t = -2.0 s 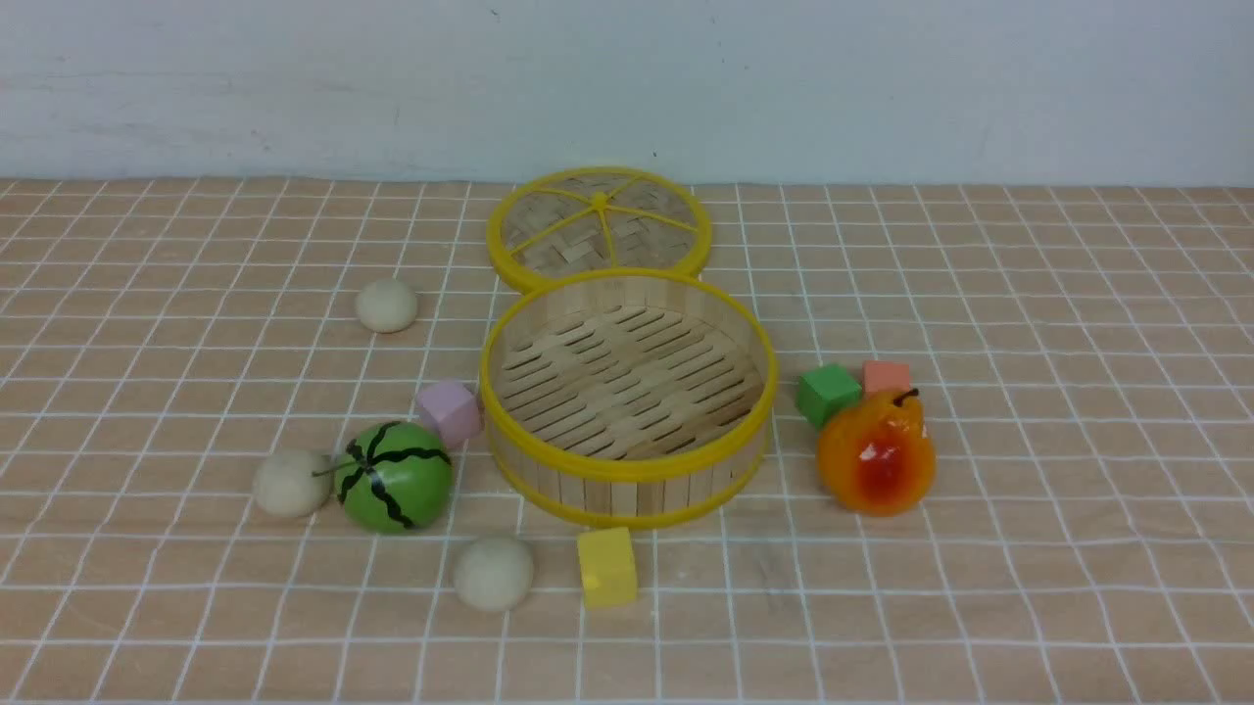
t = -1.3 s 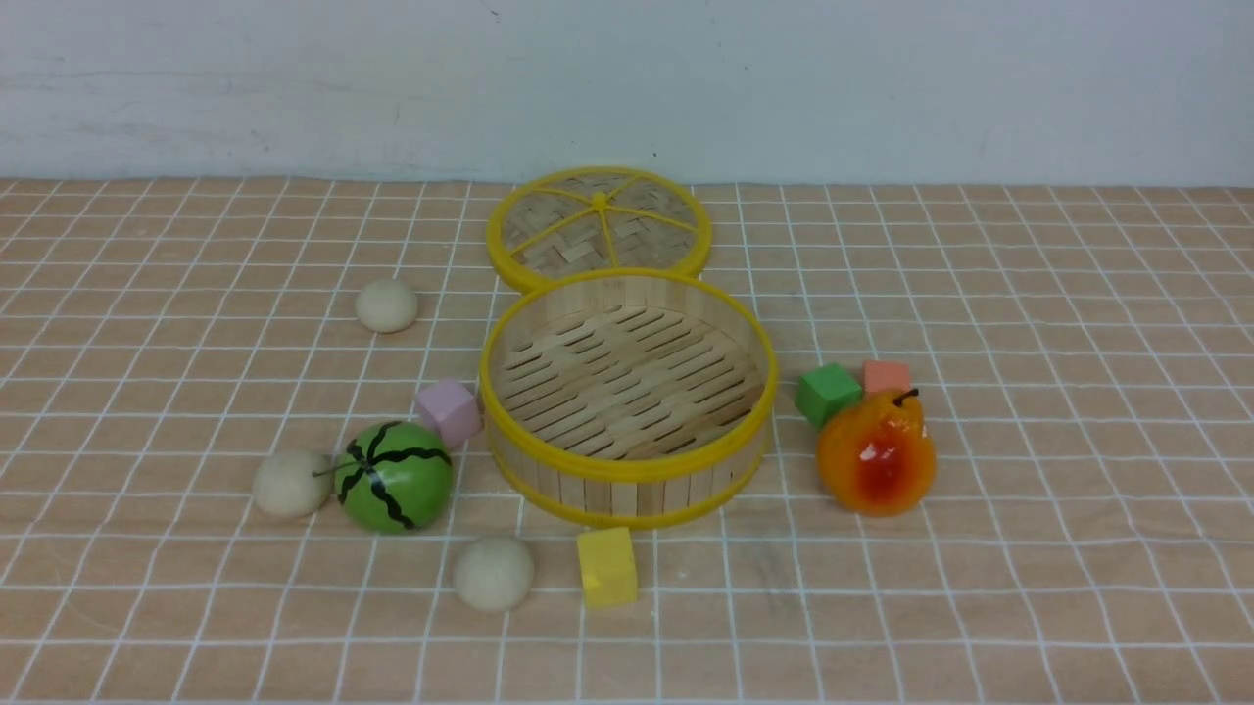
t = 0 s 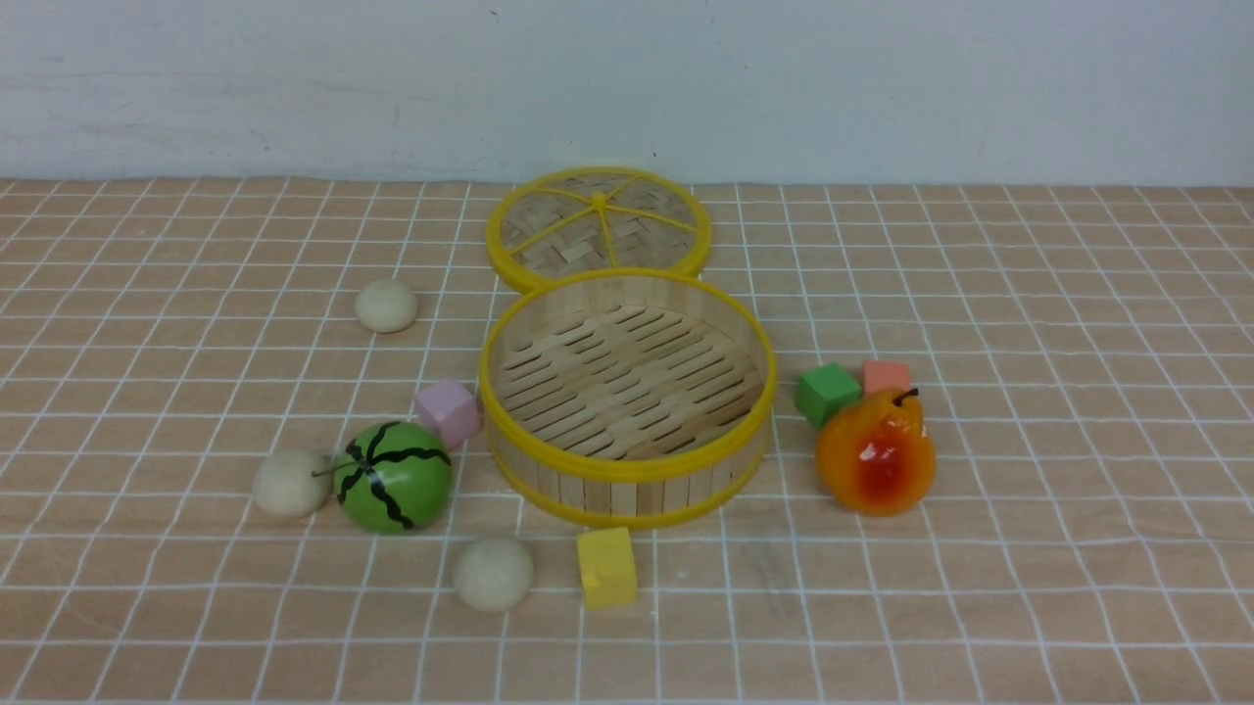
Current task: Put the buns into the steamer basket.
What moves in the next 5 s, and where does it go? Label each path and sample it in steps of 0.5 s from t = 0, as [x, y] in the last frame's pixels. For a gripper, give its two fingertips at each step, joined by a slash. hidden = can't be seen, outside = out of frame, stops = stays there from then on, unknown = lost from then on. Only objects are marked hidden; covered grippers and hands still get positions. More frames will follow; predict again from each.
white bun: [494, 574] [494, 574] [494, 574] [494, 574] [493, 576] [502, 551] [552, 470] [679, 367] [690, 384] stops
robot's left gripper: outside outside [224, 483]/[265, 475] [465, 524]/[505, 530] [500, 530]/[540, 537] [515, 550]/[548, 557] [586, 402]/[586, 402] [703, 349]/[714, 349] [597, 277]/[681, 270] [225, 165]/[299, 152] [274, 426]/[321, 416]

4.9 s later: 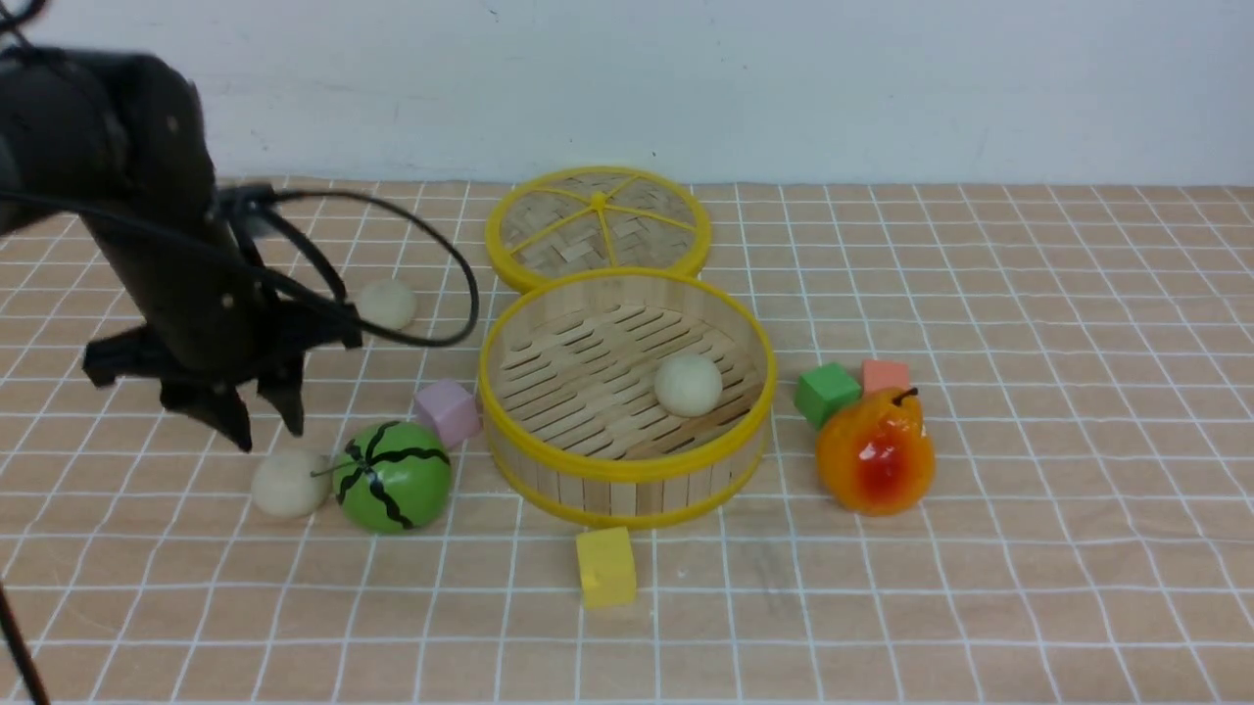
white bun: [292, 482] [292, 481] [346, 453] [547, 359] [578, 371] [582, 400] stops
white bun: [386, 305] [386, 305] [386, 305] [386, 305] [386, 305] [386, 305] [386, 305] [393, 306] [492, 284] [568, 316] [609, 349]
robot's left gripper: [268, 413]/[316, 402] [275, 446]/[320, 439] [304, 387]/[304, 387] [576, 276]/[578, 276] [582, 366]/[635, 367] [382, 212]/[436, 195] [388, 269]/[427, 252] [404, 283]/[411, 280] [445, 229]/[445, 229] [625, 300]/[628, 299] [582, 270]/[649, 265]

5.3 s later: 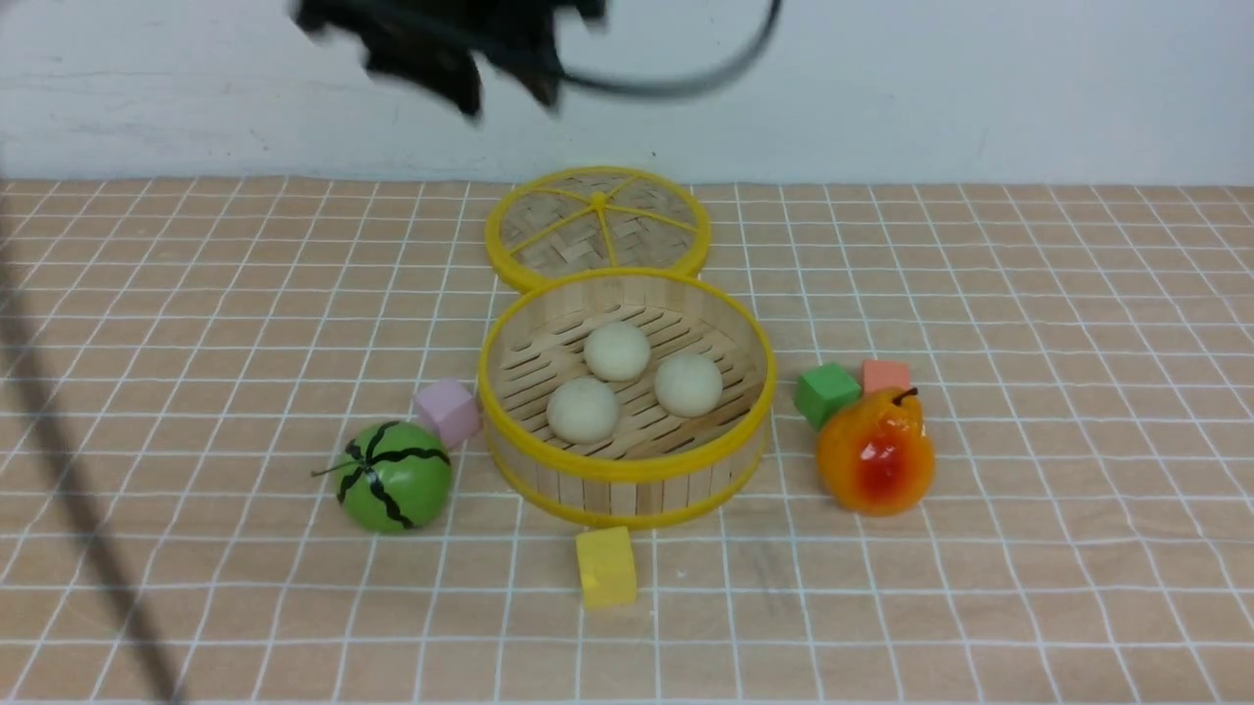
robot's left gripper: [510, 80]/[582, 71] [109, 123]/[109, 123] outside outside outside outside outside outside outside outside outside

